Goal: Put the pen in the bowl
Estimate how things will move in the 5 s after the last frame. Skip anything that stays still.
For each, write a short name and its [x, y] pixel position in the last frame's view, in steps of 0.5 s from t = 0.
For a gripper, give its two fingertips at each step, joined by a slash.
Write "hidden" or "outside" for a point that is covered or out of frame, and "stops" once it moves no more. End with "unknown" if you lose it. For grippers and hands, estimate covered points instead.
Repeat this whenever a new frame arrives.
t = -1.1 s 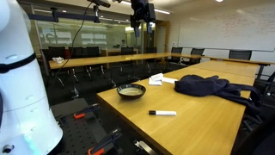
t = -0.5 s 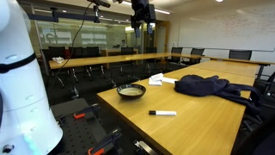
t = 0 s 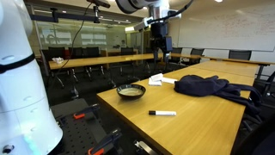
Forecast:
white marker with black cap: [162, 113] [162, 113] [162, 113] [162, 113] [162, 113] [161, 101] [156, 86] [143, 82] [137, 85] [134, 87] [132, 90]
gripper: [166, 62]/[156, 59] [173, 83]/[165, 78] [175, 99]/[168, 92] [168, 111]/[164, 102] [167, 115]/[165, 110] [170, 110]/[169, 108] [160, 83]/[158, 82] [146, 83]/[144, 81] [140, 84]/[138, 83] [138, 87]/[136, 86] [144, 86]/[137, 82]

